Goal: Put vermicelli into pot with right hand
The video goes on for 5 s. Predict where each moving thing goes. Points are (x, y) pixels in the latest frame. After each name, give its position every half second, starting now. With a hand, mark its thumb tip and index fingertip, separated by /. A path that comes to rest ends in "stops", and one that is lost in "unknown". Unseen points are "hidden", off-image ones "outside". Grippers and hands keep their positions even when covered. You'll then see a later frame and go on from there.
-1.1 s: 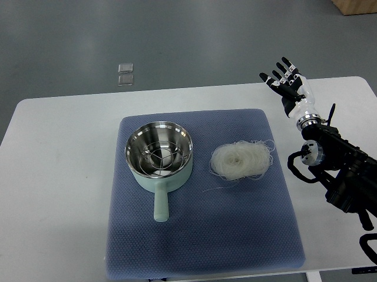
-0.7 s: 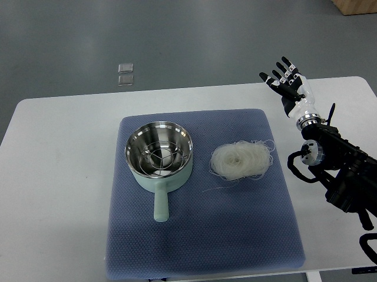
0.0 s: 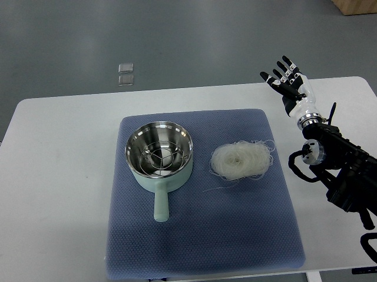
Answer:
white vermicelli bundle: (241, 160) (241, 160) (241, 160) (241, 160) (241, 160) (240, 161) (238, 145) (235, 129) (233, 114) (184, 112) (143, 138)
black and white robot hand: (262, 74)/(274, 71) (265, 64)/(278, 55) (263, 114)/(251, 92) (261, 164)/(224, 129) (255, 177)/(219, 147) (252, 177)/(218, 147) (247, 157)/(220, 131) (241, 137)/(221, 116) (235, 117)/(222, 100) (189, 115)/(172, 98) (149, 140)/(129, 125)

